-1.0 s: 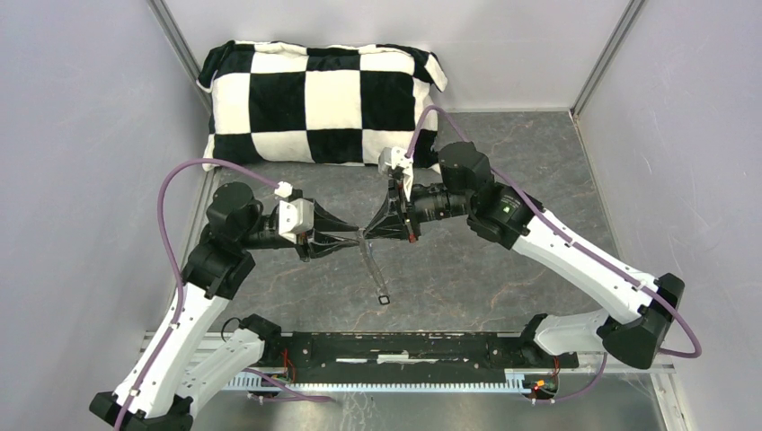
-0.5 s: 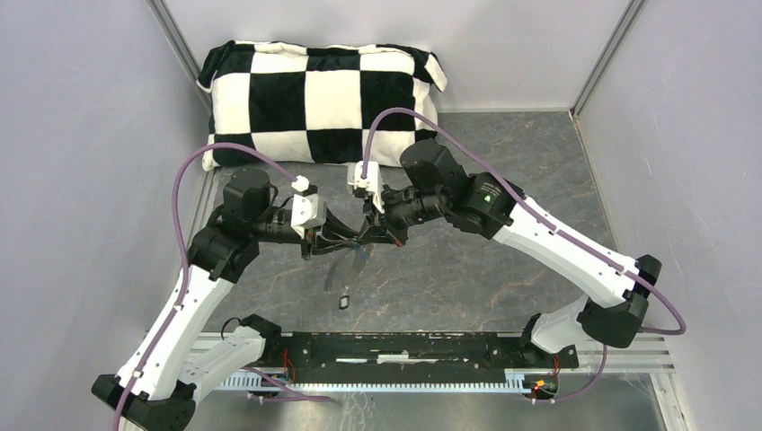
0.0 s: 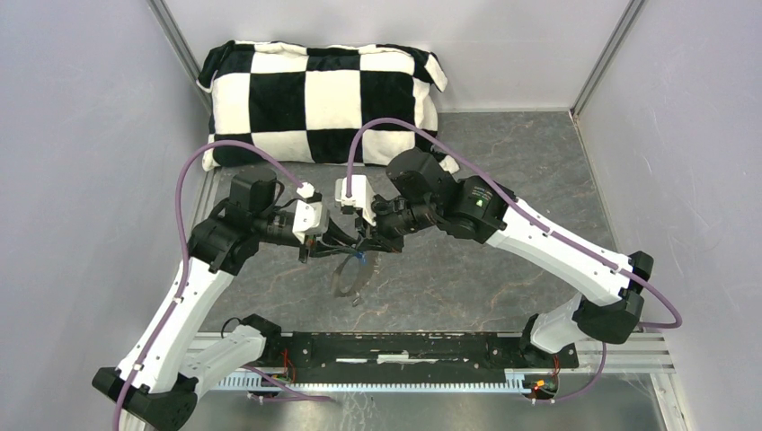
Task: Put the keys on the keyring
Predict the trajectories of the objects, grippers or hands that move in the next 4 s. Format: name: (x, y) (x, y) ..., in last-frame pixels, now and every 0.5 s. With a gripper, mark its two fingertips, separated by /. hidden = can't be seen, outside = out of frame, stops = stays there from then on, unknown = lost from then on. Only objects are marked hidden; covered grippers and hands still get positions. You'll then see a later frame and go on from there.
large metal keyring with keys and tags: (354, 273) (365, 269) (373, 267) stops
robot's left gripper: (358, 247)/(358, 249) (358, 251)/(358, 251) (353, 250)/(353, 256) (340, 219)/(352, 250) (282, 204)/(307, 219) (280, 220)/(307, 229) (274, 206)/(303, 212) (278, 198)/(306, 201) (277, 200)/(305, 203)
robot's right gripper: (357, 247)/(357, 245) (364, 233)/(365, 224) (391, 256)/(400, 234) (405, 255)/(426, 232) (462, 215)/(494, 204) (523, 236)/(558, 241) (517, 216)/(551, 219) (515, 209)/(550, 211) (514, 209)/(549, 211)

